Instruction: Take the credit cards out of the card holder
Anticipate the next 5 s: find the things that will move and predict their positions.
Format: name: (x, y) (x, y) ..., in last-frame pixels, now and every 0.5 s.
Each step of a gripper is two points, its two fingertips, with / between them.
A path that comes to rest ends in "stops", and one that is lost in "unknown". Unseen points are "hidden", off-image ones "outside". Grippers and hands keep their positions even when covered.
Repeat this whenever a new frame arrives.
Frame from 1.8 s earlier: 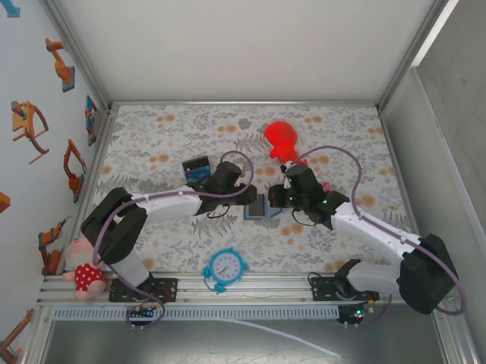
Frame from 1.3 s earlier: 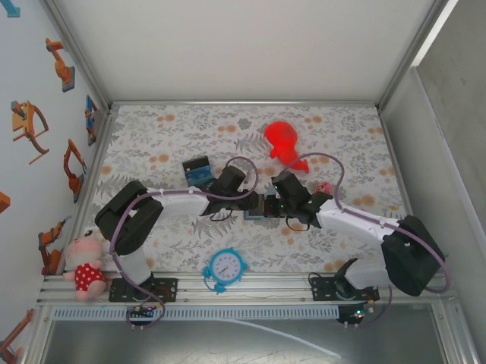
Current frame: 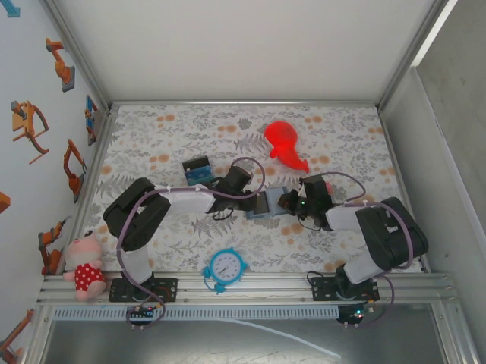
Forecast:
robot's right gripper: (278, 201)/(279, 201) (278, 192)/(281, 193) (266, 196)/(269, 197) (265, 201)/(268, 202) (265, 201)/(266, 202) (264, 201)/(266, 202) (264, 200)/(264, 200) (264, 200)/(264, 200) (269, 202)/(269, 202) stops

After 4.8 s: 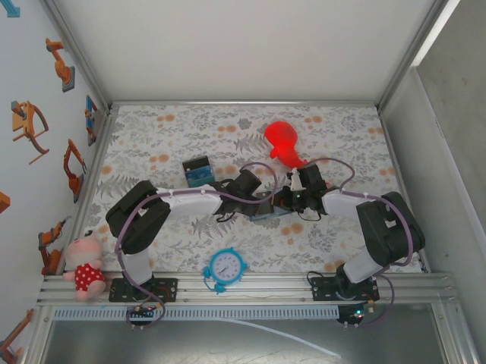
black credit card: (265, 202) (266, 202) (270, 202) (269, 201) (270, 201) (275, 198) (280, 190) (270, 192) (260, 195) (252, 195) (246, 192)
robot's left gripper: (243, 200)/(255, 205) (247, 196)/(259, 202) (246, 196)/(259, 202) (247, 197)/(259, 202) (247, 197)/(259, 203) (247, 197)/(259, 203) (241, 189)/(253, 195) (230, 171)/(241, 180) (245, 185)/(249, 195) (251, 199)/(251, 199) (241, 195)/(241, 195)
robot's right gripper: (273, 202)/(273, 202) (273, 203)/(273, 203) (278, 201)/(278, 201) (273, 197)/(275, 198) (271, 197)/(271, 197) (279, 195)/(279, 195) (282, 187)/(282, 187) (274, 189)/(274, 189) (261, 192)/(261, 192) (258, 197)/(258, 197) (265, 190)/(273, 182)

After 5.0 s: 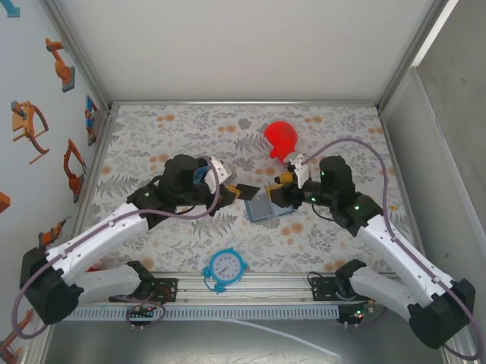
black credit card: (245, 192) (235, 176) (242, 173) (245, 176) (245, 184) (244, 188) (235, 181) (211, 165) (197, 158) stops
robot's left gripper: (239, 193)/(239, 193) (229, 179)/(229, 179) (237, 176)/(237, 176) (228, 171)/(236, 180) (225, 174)/(232, 185) (240, 182)/(244, 189) (242, 185)/(242, 185) (205, 162)/(205, 162) (198, 157)/(198, 157) stops
robot's right gripper: (266, 189)/(274, 181) (256, 180)/(263, 174) (251, 175)/(252, 173) (252, 177)/(252, 177) (253, 187)/(253, 187) (251, 190)/(251, 190) (251, 191)/(253, 186) (266, 182)/(282, 172) (276, 176)/(301, 170) (279, 173)/(306, 168) (281, 172)/(308, 167)

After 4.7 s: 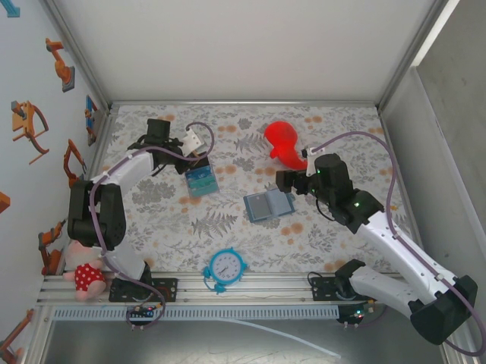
robot's left gripper: (198, 158)/(198, 158) (199, 159)/(199, 159) (196, 158)/(198, 161) (189, 140)/(202, 162) (183, 153)/(203, 170) (161, 163)/(188, 167) (154, 167)/(182, 165) (154, 168)/(181, 165) (154, 168)/(181, 165) (154, 167)/(181, 164) (157, 167)/(184, 166)
robot's right gripper: (280, 172)/(308, 168) (281, 172)/(308, 168) (280, 171)/(307, 167) (277, 177)/(295, 174) (263, 198)/(277, 194) (256, 210)/(266, 206) (256, 214)/(267, 209) (255, 215)/(267, 210) (256, 213)/(267, 209) (261, 209)/(265, 208) (256, 211)/(258, 210)

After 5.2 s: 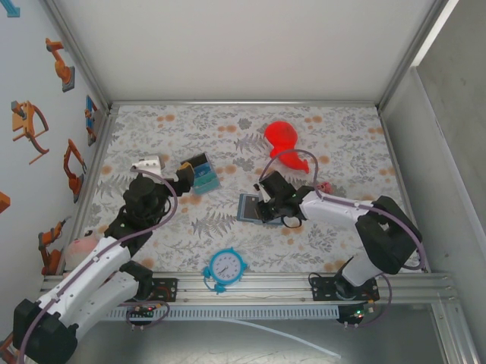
robot's left gripper: (159, 165)/(186, 165) (165, 164)/(193, 167) (182, 166)/(210, 174) (216, 181)/(239, 196) (223, 193)/(244, 208) stops
robot's right gripper: (259, 212)/(262, 211) (270, 209)/(275, 207) (280, 202)/(285, 201) (284, 197)/(289, 197) (269, 203)/(272, 203) (262, 203)/(266, 204) (261, 205)/(265, 206) (260, 206)/(262, 206) (261, 204)/(261, 204) (265, 203)/(265, 203) (267, 202)/(267, 202)

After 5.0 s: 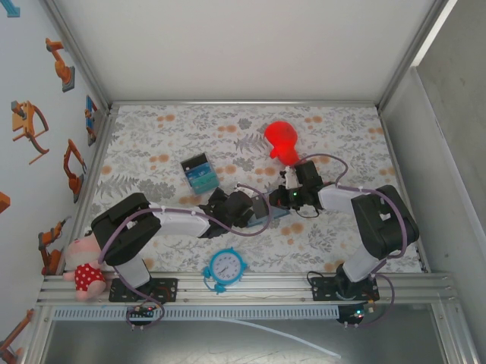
black credit card: (259, 207) (261, 206) (261, 206) (263, 206) (264, 206) (263, 206) (262, 206) (262, 204) (263, 199) (264, 195) (265, 192)
robot's left gripper: (226, 192)/(246, 208) (233, 184)/(253, 201) (239, 185)/(258, 202) (238, 185)/(257, 202) (238, 186)/(257, 203) (238, 186)/(256, 204) (238, 186)/(256, 204) (236, 187)/(255, 204) (233, 186)/(252, 203) (221, 166)/(246, 181) (219, 169)/(240, 189)
robot's right gripper: (267, 202)/(267, 202) (268, 202)/(268, 202) (268, 203)/(268, 203) (271, 204)/(271, 204) (268, 200)/(270, 201) (267, 202)/(270, 204) (265, 202)/(267, 203) (265, 202)/(265, 202) (276, 194)/(276, 194) (275, 188)/(275, 188) (258, 193)/(258, 193)

